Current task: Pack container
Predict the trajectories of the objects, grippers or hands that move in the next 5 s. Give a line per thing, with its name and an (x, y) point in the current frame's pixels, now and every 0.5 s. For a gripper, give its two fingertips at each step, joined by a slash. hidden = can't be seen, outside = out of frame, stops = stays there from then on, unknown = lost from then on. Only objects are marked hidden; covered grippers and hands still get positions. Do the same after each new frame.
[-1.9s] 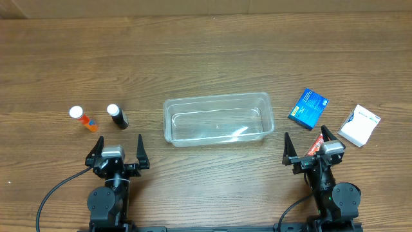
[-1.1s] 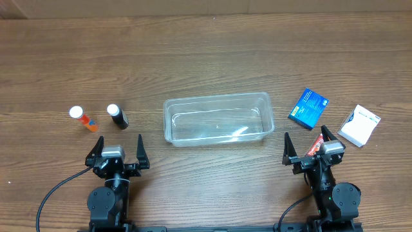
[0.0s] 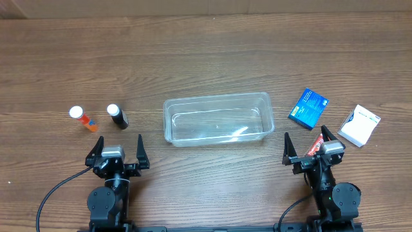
black bottle with white cap: (118, 117) (118, 117) (118, 117) (118, 117) hidden (118, 117) (134, 103) (151, 98) (167, 107) (183, 121) (182, 124)
robot's left gripper: (102, 138)/(139, 136) (102, 137)/(139, 136) (97, 138)/(135, 134) (91, 116)/(132, 110) (83, 115)/(120, 105) (99, 113)/(129, 105) (114, 112)/(121, 110) (176, 97)/(185, 97) (174, 106)/(182, 105) (174, 106)/(187, 105) (176, 114)/(188, 113)
robot's right gripper: (285, 136)/(321, 128) (285, 136)/(321, 128) (290, 133)/(326, 130) (289, 111)/(325, 112) (286, 114)/(321, 116) (286, 114)/(321, 116) (286, 114)/(321, 116) (299, 109)/(335, 115) stops

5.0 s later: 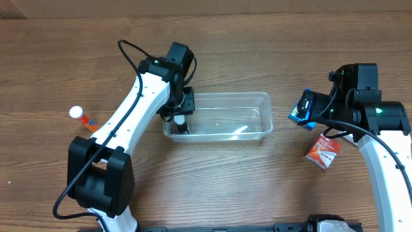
black bottle with white cap: (182, 124) (183, 125) (178, 119) (171, 114) (169, 112) (169, 112) (169, 112) (169, 112) hidden hidden hidden
orange tube with white cap: (84, 119) (84, 119) (84, 119) (84, 119) (84, 119) (84, 119) (85, 119) (97, 116) (153, 116) (169, 123) (170, 125)
robot's left gripper: (176, 114)/(188, 113) (178, 121)/(187, 120) (173, 113)/(181, 112) (163, 109)/(179, 108) (66, 101)/(102, 80) (62, 130)/(91, 108) (73, 125)/(89, 113) (83, 124)/(89, 119) (156, 115)/(164, 114) (168, 119)/(175, 118) (164, 123)/(176, 122)

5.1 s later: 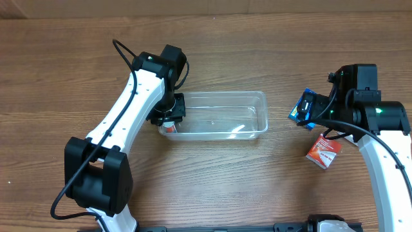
blue box: (308, 108) (308, 108) (308, 108) (308, 108) (308, 108) (308, 108) (308, 108) (308, 109) (308, 111) (266, 105) (248, 111)
robot's left gripper: (164, 124)/(175, 123) (158, 112)/(172, 111) (164, 120)/(164, 120) (167, 121)/(167, 121) (164, 122)/(169, 121) (99, 95)/(118, 87) stops
robot's right gripper: (298, 112)/(334, 119) (298, 112)/(334, 118) (298, 112)/(334, 119) (298, 112)/(335, 119) (298, 112)/(334, 119) (322, 74)/(363, 84) (298, 105)/(328, 115) (293, 108)/(323, 117) (296, 112)/(319, 119) (252, 95)/(279, 91) (236, 120)/(261, 115)

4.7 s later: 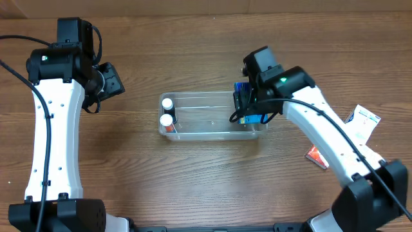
blue box: (250, 103) (247, 116) (246, 119) stops
white box: (359, 126) (359, 126) (359, 126) (359, 126) (357, 126) (333, 81) (214, 113) (216, 117) stops
robot's right gripper: (239, 112)/(263, 107) (234, 120)/(262, 114) (376, 58)/outside (359, 109)/(392, 127) (345, 121)/(372, 138) (316, 80)/(344, 90) (201, 122)/(225, 117) (203, 123)/(231, 118) (278, 82)/(314, 93) (317, 145)/(347, 164) (312, 153)/(337, 169)

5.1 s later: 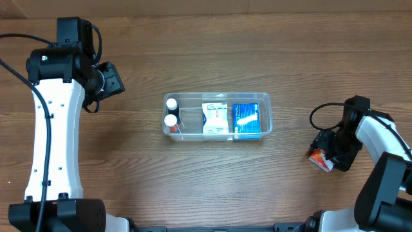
red box: (326, 155) (325, 153) (324, 153) (323, 153) (292, 136) (245, 110) (247, 116) (248, 119) stops
robot's left gripper: (96, 95)/(118, 87) (97, 96)/(118, 87) (96, 95)/(118, 87) (97, 96)/(118, 88) (97, 96)/(118, 88) (96, 96)/(118, 88) (96, 96)/(118, 88) (104, 81)/(140, 71) (107, 83)/(148, 80) (97, 148)/(139, 145) (96, 157)/(138, 154)
robot's right gripper: (314, 155)/(335, 168) (306, 102)/(338, 113) (310, 148)/(339, 167) (311, 152)/(332, 166) (293, 94)/(316, 100) (235, 116)/(255, 114) (235, 125)/(261, 122) (265, 61)/(299, 64) (302, 58)/(344, 65) (302, 127)/(340, 135) (296, 127)/(333, 135)

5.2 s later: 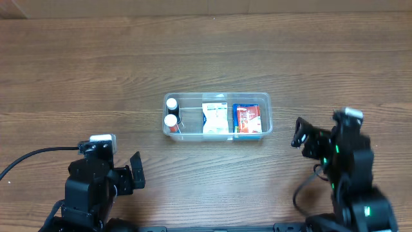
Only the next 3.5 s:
robot's left gripper: (96, 157)/(138, 154) (96, 157)/(138, 154) (96, 157)/(138, 154) (96, 157)/(138, 154) (88, 140)/(127, 133) (110, 136)/(147, 139) stops
robot's right gripper: (297, 124)/(334, 131) (285, 135)/(320, 130) (279, 139)/(314, 130) stops

